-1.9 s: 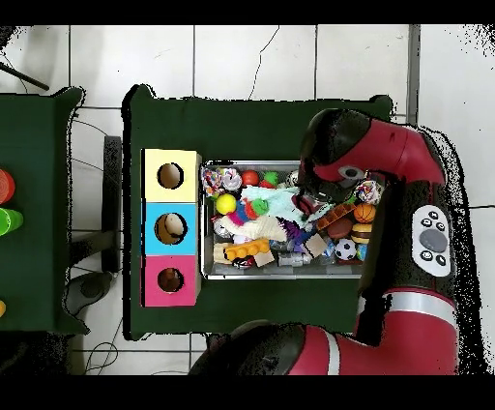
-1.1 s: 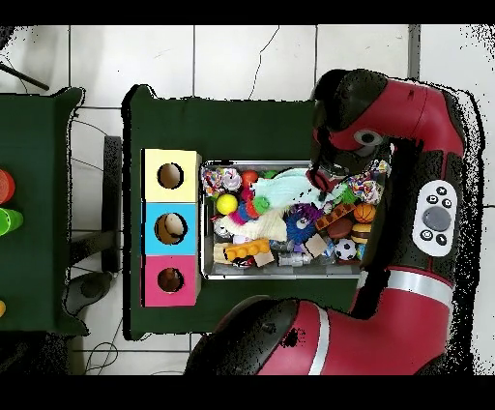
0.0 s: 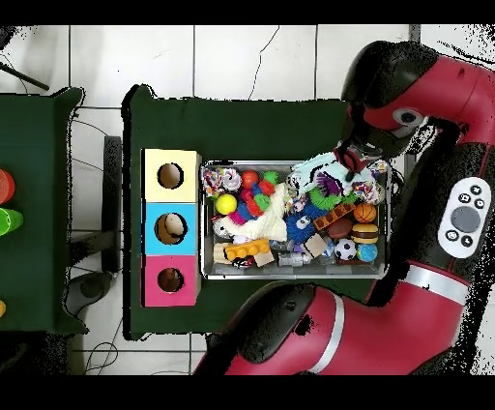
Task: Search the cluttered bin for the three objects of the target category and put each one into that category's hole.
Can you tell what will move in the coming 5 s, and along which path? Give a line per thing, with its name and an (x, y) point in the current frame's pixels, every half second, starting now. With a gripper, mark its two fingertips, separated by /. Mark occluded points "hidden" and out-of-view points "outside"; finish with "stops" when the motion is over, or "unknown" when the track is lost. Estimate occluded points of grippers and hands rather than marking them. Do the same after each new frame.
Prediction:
light blue cloth: (328, 172) (356, 173) (377, 178) (394, 181) (400, 184) (394, 186) (381, 190) (373, 193) (370, 194) (363, 195) (350, 198)
purple spiky ball: (329, 185) (355, 188) (374, 193) (391, 200) (392, 204) (388, 208) (379, 213) (371, 218) (364, 219) (351, 221) (336, 223)
gripper: (353, 175)/(353, 175) (380, 179)/(380, 179) (402, 188)/(402, 188) (423, 192)/(423, 192) (429, 198)/(429, 198) (423, 203)/(423, 202) (415, 209)/(415, 209) (406, 216)/(407, 216) (399, 218)/(399, 218) (389, 216)/(389, 216) (372, 219)/(372, 219)

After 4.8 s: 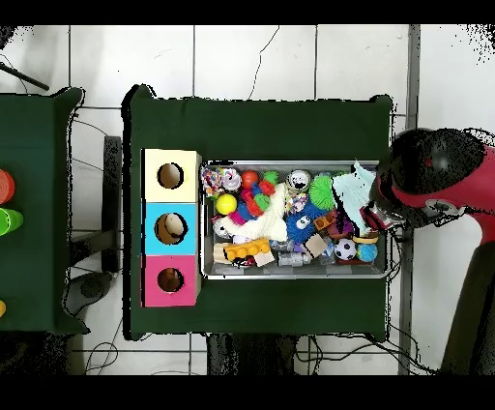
light blue cloth: (357, 196) (340, 199) (317, 201) stops
purple spiky ball: (342, 224) (326, 223) hidden hidden hidden hidden hidden hidden hidden hidden hidden
gripper: (374, 219)/(374, 219) (354, 220)/(354, 219) (334, 226)/(346, 213) (334, 220)/(345, 207) (335, 223)/(347, 210) (318, 212)/(330, 200) (270, 204)/(282, 192) (242, 210)/(254, 200) (246, 214)/(258, 205) (239, 219)/(250, 210) (230, 212)/(241, 203)

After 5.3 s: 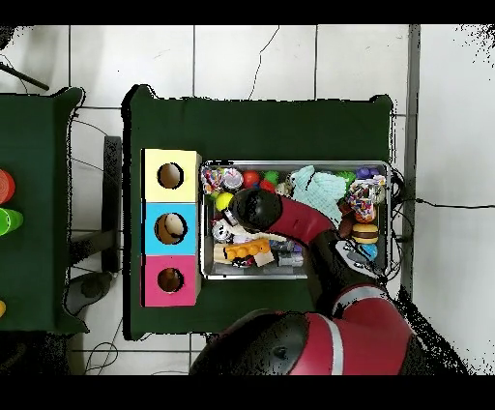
cream cloth: (261, 219) (261, 218) (261, 218) (265, 218) (270, 217) (271, 217) (274, 216) (278, 215) (281, 215) stops
gripper: (231, 212)/(242, 204) (232, 212)/(243, 203) (235, 214)/(245, 205) (243, 219)/(253, 210) (251, 221)/(261, 212) (252, 221)/(262, 211) (253, 222)/(262, 212) (259, 223)/(268, 213) (262, 225)/(271, 214) stops

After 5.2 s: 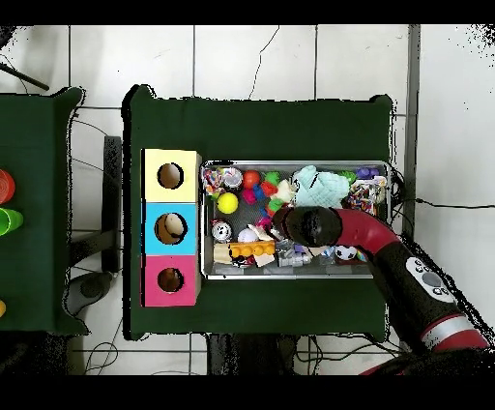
cream cloth: (285, 215) (285, 215) (287, 216) (288, 217) (288, 217) (286, 225) (291, 234) (299, 236) (310, 235) (321, 234) (329, 231)
multicoloured caterpillar toy: (271, 215) (271, 215) (274, 221) (275, 224) (275, 224) (283, 236) (299, 243) (309, 239) (323, 232) (338, 224) (345, 219)
gripper: (270, 220)/(270, 219) (270, 221)/(270, 220) (275, 229)/(275, 229) (278, 232)/(278, 232) (278, 233)/(278, 232) (288, 245)/(288, 245) (306, 248)/(306, 248) (315, 243)/(315, 243) (325, 238)/(325, 238) (343, 230)/(343, 230) (353, 221)/(353, 221)

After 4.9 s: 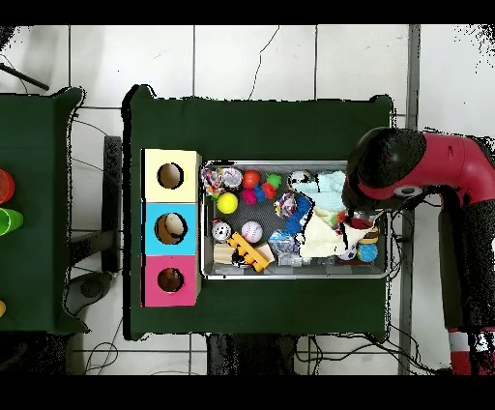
multicoloured caterpillar toy: (346, 219) (344, 219) (334, 229) (317, 248) (301, 259) stops
gripper: (352, 222)/(352, 222) (354, 219)/(354, 219) (352, 224)/(353, 218) (352, 229)/(354, 213) (348, 230)/(350, 214) (317, 223)/(318, 207) (261, 212)/(263, 197) (237, 219)/(241, 205) (233, 229)/(237, 215) (219, 229)/(224, 216) (210, 221)/(215, 207)

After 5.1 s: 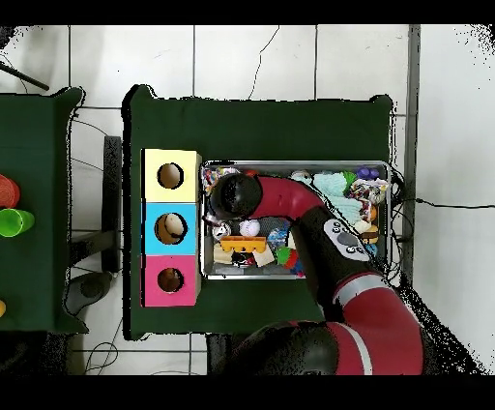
green plastic cup: (15, 222) (15, 222) (18, 227) (26, 243) (29, 258) (22, 260) (19, 261) (21, 261) (23, 260) (26, 259) (29, 258)
red plastic bowl: (4, 193) (5, 194) (6, 196) (8, 206) (2, 209) hidden hidden hidden hidden hidden hidden
gripper: (210, 219)/(215, 206) (211, 199)/(217, 186) (213, 197)/(219, 184) (215, 195)/(221, 183) (219, 185)/(219, 185) (220, 185)/(220, 184) (226, 187)/(226, 187) (239, 186)/(239, 186) (264, 183)/(264, 183) (271, 181)/(271, 181) (233, 176)/(233, 176)

